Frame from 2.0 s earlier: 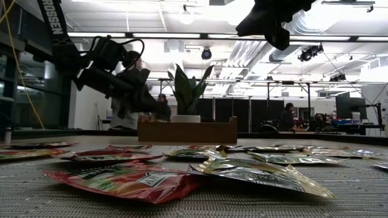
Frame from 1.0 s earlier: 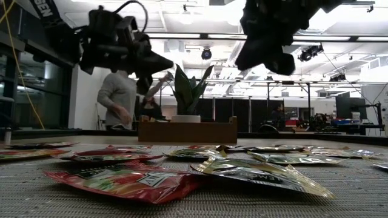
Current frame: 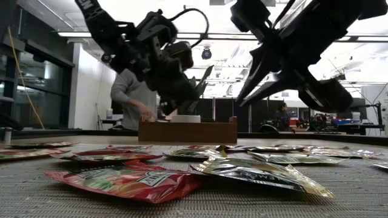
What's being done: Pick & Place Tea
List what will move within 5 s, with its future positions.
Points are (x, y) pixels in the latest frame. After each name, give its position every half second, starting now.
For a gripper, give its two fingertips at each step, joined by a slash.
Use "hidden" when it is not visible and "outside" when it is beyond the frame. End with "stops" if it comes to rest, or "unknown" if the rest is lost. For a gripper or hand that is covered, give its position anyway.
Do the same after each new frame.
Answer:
orange tea packet: (233, 148) (231, 148) (228, 147) (225, 145) (222, 143) (220, 140) (224, 109) (230, 71) (224, 44) (210, 45) (201, 40)
robot's left gripper: (199, 96)/(199, 96) (204, 134)/(204, 134) (202, 148)/(202, 148) (201, 150)/(201, 150) (200, 150)/(200, 150) (200, 151)/(200, 151) (194, 98)/(194, 98) (187, 45)/(187, 45) (189, 38)/(188, 33) (198, 23)/(195, 4) (199, 36)/(199, 20)
robot's right gripper: (239, 109)/(241, 111) (247, 117)/(253, 122) (236, 118)/(250, 129) (227, 145)/(241, 156) (222, 145)/(233, 153) (225, 138)/(226, 138) (227, 107)/(227, 107) (242, 60)/(242, 60) (239, 38)/(239, 38) (221, 40)/(221, 40) (213, 35)/(213, 35)

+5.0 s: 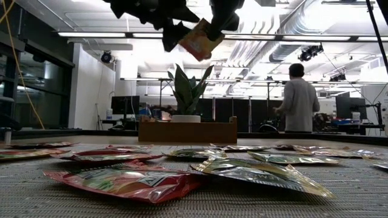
orange tea packet: (201, 40) (195, 39) (191, 39) (191, 45) (181, 41) (159, 45) (153, 65) (159, 89) (161, 108) (162, 116) (160, 118)
robot's left gripper: (199, 36)/(199, 20) (200, 36)/(199, 22) (200, 31)/(200, 26) (200, 32)/(200, 32) (188, 31)/(188, 31) (165, 36)/(165, 36) (157, 56)/(157, 56) (164, 82)/(164, 82) (168, 95)/(168, 95) (167, 107)/(167, 107) (166, 109)/(167, 108)
robot's right gripper: (213, 35)/(213, 35) (206, 32)/(206, 32) (202, 31)/(202, 31) (203, 37)/(203, 37) (218, 25)/(220, 29) (232, 15)/(234, 18) (239, 27)/(242, 32) (245, 29)/(247, 36) stops

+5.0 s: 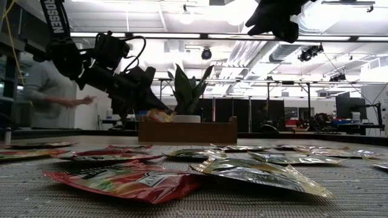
robot's left gripper: (166, 109)/(167, 108) (171, 102)/(174, 97) (170, 71)/(172, 67) (161, 51)/(161, 51) (151, 45)/(151, 45) (135, 37)/(135, 37) (115, 29)/(115, 29) (82, 25)/(82, 25) (52, 12)/(52, 12) outside outside
robot's right gripper: (246, 27)/(248, 34) (246, 27)/(248, 34) (250, 32)/(252, 39) (250, 32)/(252, 39) (248, 30)/(250, 37) (246, 28)/(248, 35) (224, 25)/(225, 34) (200, 16)/(198, 28) outside/(147, 6) (117, 35)/(117, 36) (81, 33)/(81, 33)

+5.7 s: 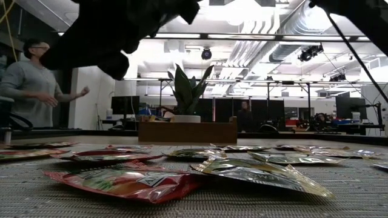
orange tea packet: (25, 154) (25, 154) (25, 154) (26, 154) (41, 153) (73, 149) (80, 148) (85, 147) (81, 146) (75, 145) (68, 144)
red tea packet: (126, 182) (126, 182) (126, 182) (126, 182) (125, 180) (123, 173) (122, 172) (122, 172) (126, 171) (129, 171) (132, 170)
yellow lemon tea packet: (261, 174) (261, 174) (261, 174) (261, 174) (255, 173) (241, 170) (238, 170) (238, 170) (239, 169) (242, 168) (243, 168)
robot's left gripper: outside outside outside outside outside outside (38, 118)/(38, 118) (26, 129)/(35, 120) (23, 149)/(55, 128) (27, 154)/(59, 131) (34, 150)/(59, 132)
robot's right gripper: (46, 61)/(46, 61) (45, 101)/(45, 101) (32, 117)/(32, 117) (36, 140)/(36, 140) (76, 154)/(76, 154) (101, 157)/(101, 157) (104, 159)/(104, 159) (108, 160)/(108, 160) (104, 159)/(104, 159) (92, 150)/(92, 150) (85, 144)/(85, 144)

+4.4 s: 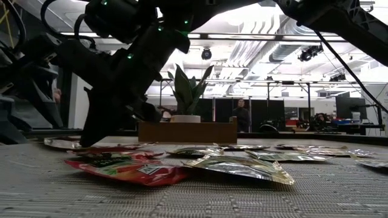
orange tea packet: (76, 145) (69, 144) (65, 141) (62, 138) (60, 126) (66, 92) (85, 71) (103, 61) (116, 50) (121, 44) (121, 44)
robot's left gripper: (28, 154)/(59, 131) (33, 151)/(61, 131) (47, 142)/(48, 141) (44, 142)/(44, 142) (47, 115)/(47, 115) (65, 75)/(65, 75) (78, 62)/(78, 62) (97, 52)/(97, 52) (113, 37)/(113, 37) (115, 35)/(115, 35) (116, 35)/(116, 35)
robot's right gripper: (94, 151)/(94, 151) (86, 144)/(86, 144) (83, 143)/(83, 143) (84, 136)/(84, 136) (97, 79)/(97, 79) (148, 41)/(148, 41) (163, 44)/(163, 44) (138, 26)/(139, 35) (138, 29)/(140, 45) (148, 43)/(149, 54) (141, 46)/(142, 51)

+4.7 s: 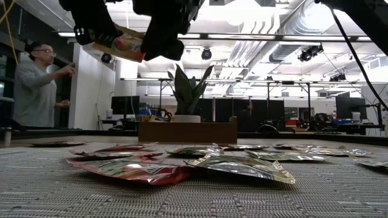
orange tea packet: (121, 44) (122, 44) (122, 44) (126, 40) (139, 23) (153, 1) hidden hidden hidden hidden hidden
robot's left gripper: (116, 35)/(116, 35) (116, 35)/(116, 35) (116, 34)/(116, 34) (119, 25)/(119, 13) (117, 14)/outside (119, 7)/outside outside outside outside outside outside
robot's right gripper: (146, 48)/(147, 56) (135, 41)/(135, 43) (136, 45)/(136, 45) (135, 47)/(135, 48) (149, 16)/(150, 17) outside outside outside outside stops

